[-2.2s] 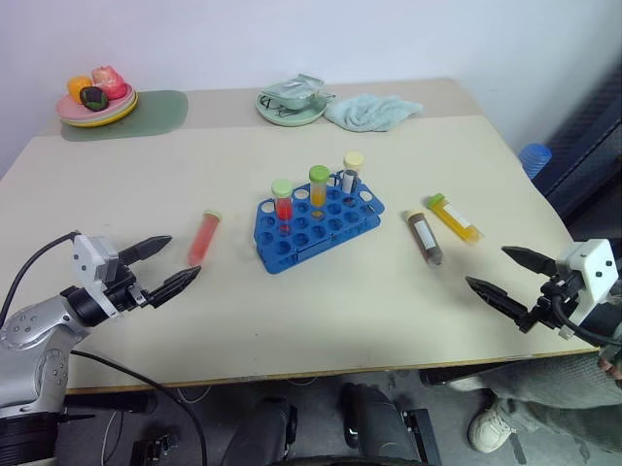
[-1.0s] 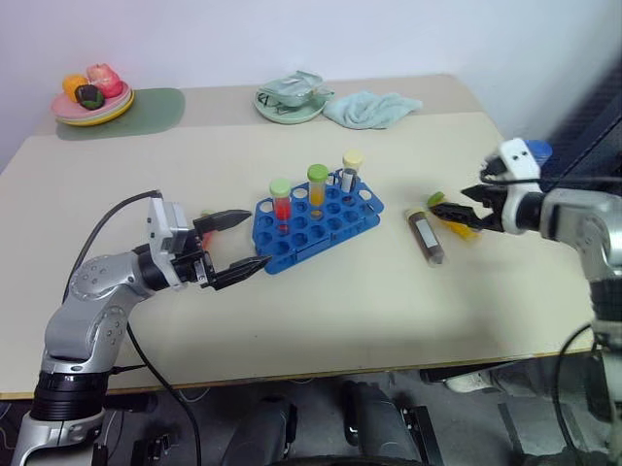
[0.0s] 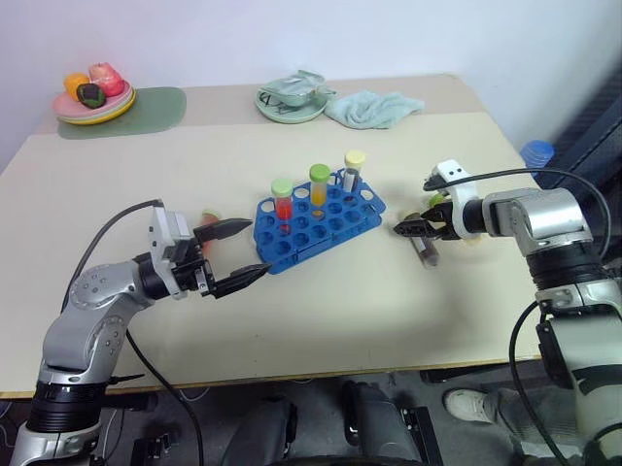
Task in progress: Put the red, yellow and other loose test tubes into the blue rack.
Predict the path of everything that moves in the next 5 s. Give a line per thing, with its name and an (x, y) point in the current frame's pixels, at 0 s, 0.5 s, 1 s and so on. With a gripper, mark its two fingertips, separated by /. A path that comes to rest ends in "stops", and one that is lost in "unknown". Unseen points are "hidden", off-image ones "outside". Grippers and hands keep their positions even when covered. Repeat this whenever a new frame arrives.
brown test tube with cream cap: (422, 239) (417, 237) (388, 223) (365, 188) (359, 168) (357, 180) (362, 179) stops
left gripper: (253, 222)/(272, 264) (247, 227)/(266, 270) (242, 227)/(263, 268) (239, 220)/(262, 259) (236, 214)/(262, 251) (234, 216)/(260, 253) (234, 218)/(259, 255) (235, 218)/(260, 255) (237, 214)/(262, 252) (239, 211)/(265, 248) (241, 210)/(268, 247)
right gripper: (394, 229)/(419, 216) (396, 234)/(417, 219) (370, 222)/(383, 204) (351, 180)/(369, 167) (347, 151)/(371, 148) (347, 162)/(368, 159) (347, 170)/(373, 164) (335, 183)/(371, 171) (335, 184)/(372, 167) (340, 192)/(374, 169) (340, 188)/(372, 162)

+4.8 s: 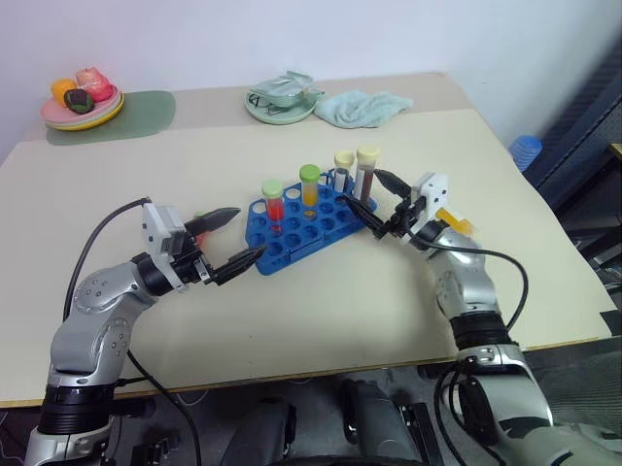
brown test tube with cream cap: (363, 181) (360, 183) (366, 197) (365, 197) (365, 197) (365, 197) (365, 197) (374, 198) stops
yellow test tube with green cap: (449, 214) (449, 214) hidden (446, 213) (446, 213) (446, 213) (440, 208) (383, 259) (343, 200) (363, 284) (393, 313)
left gripper: (241, 210)/(267, 247) (242, 212)/(268, 249) (242, 215)/(267, 252) (242, 216)/(267, 252) (242, 217)/(267, 255) (243, 219)/(267, 258) (241, 218)/(266, 256) (244, 213)/(269, 249) (248, 214)/(273, 251) (244, 222)/(267, 258) (248, 230)/(268, 269)
right gripper: (343, 196)/(374, 170) (335, 177)/(369, 150) (349, 168)/(378, 143) (443, 153)/(482, 134) (438, 185)/(467, 169) (433, 217)/(452, 205) (425, 212)/(441, 197) (369, 268)/(380, 247) (326, 206)/(347, 186) (350, 294)/(358, 268) (387, 322)/(389, 282)

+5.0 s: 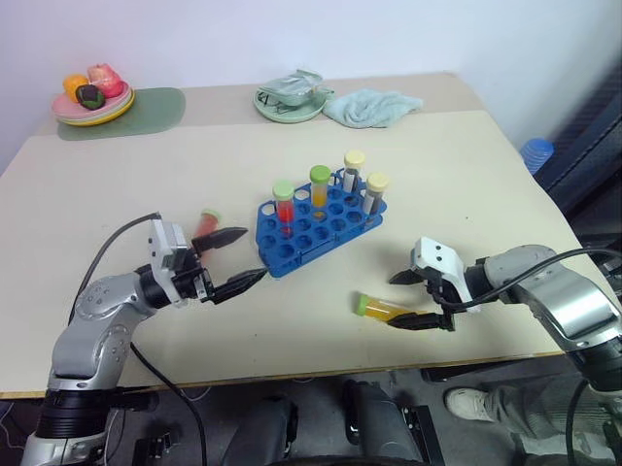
yellow test tube with green cap: (393, 313) (395, 297) (400, 269) (405, 248) (406, 240) (389, 236) (359, 234) (315, 192) (315, 189) (325, 193) (330, 197)
left gripper: (248, 230)/(268, 269) (241, 276)/(233, 333) (246, 290)/(231, 349) (252, 287)/(245, 343) (255, 278)/(253, 332) (256, 273)/(258, 324) (256, 265)/(263, 315) (253, 252)/(266, 297) (244, 244)/(262, 286) stops
right gripper: (387, 322)/(389, 282) (387, 307)/(391, 266) (382, 289)/(389, 252) (379, 267)/(391, 232) (377, 254)/(388, 221) (362, 246)/(373, 217) (336, 238)/(349, 213) (295, 178)/(320, 167) (298, 171)/(325, 165) (311, 175)/(337, 170) (317, 181)/(342, 174)

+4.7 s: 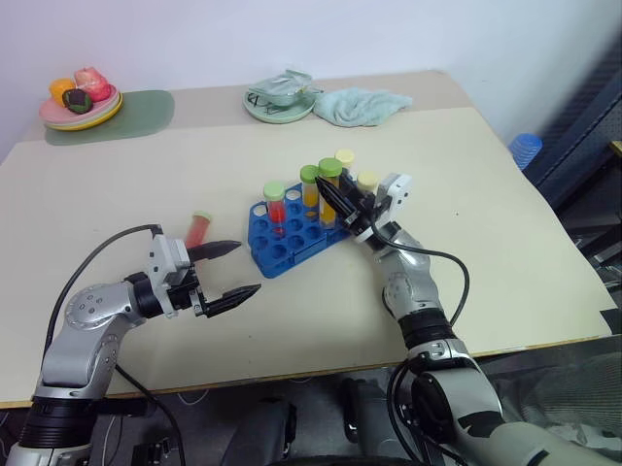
brown test tube with cream cap: (363, 197) (365, 197) (366, 196) (367, 195) (367, 195) (367, 195) (367, 195) (367, 195) (367, 196) (378, 198) (378, 198)
yellow test tube with green cap: (328, 194) (331, 198) (333, 206) (334, 214) (334, 214) (335, 214) (335, 214) (335, 214) (334, 214) (346, 215) (346, 215)
red test tube with pale green cap: (193, 242) (194, 241) (194, 241) (194, 241) (194, 241) (194, 241) (194, 240) (192, 239) (198, 232) (268, 213) (287, 213)
left gripper: (242, 244)/(261, 285) (243, 244)/(262, 287) (239, 239)/(261, 279) (209, 203)/(241, 228) (171, 174)/(209, 180) (171, 200)/(207, 206) (181, 218)/(216, 225) (185, 222)/(209, 229) (193, 216)/(212, 224) (269, 192)/(286, 208) (289, 193)/(304, 208)
right gripper: (316, 178)/(341, 172) (318, 183)/(343, 176) (314, 190)/(341, 175) (319, 201)/(348, 167) (345, 206)/(368, 159) (350, 211)/(366, 156) (342, 216)/(359, 161) (343, 216)/(361, 162) (343, 218)/(363, 165) (363, 234)/(387, 189) (369, 236)/(398, 193)

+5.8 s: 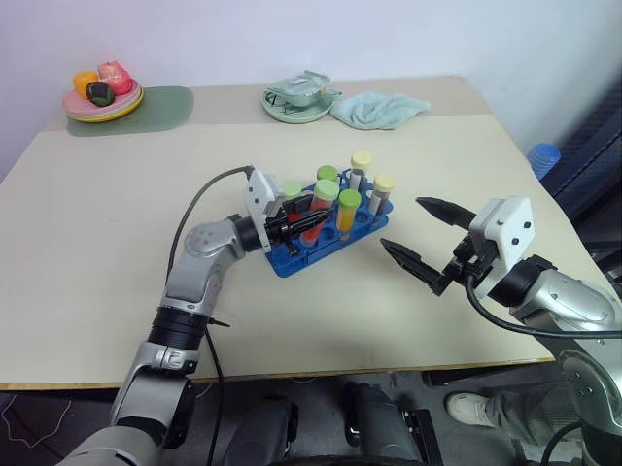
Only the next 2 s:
red test tube with pale green cap: (317, 214) (317, 216) (321, 222) (308, 229) (312, 235)
left gripper: (320, 195)/(333, 210) (320, 198)/(334, 213) (322, 205)/(336, 220) (275, 217)/(305, 244) (228, 230)/(257, 261)
right gripper: (380, 239)/(415, 199) (399, 265)/(433, 227) (411, 281)/(443, 244) (409, 283)/(439, 247) (402, 282)/(430, 248)

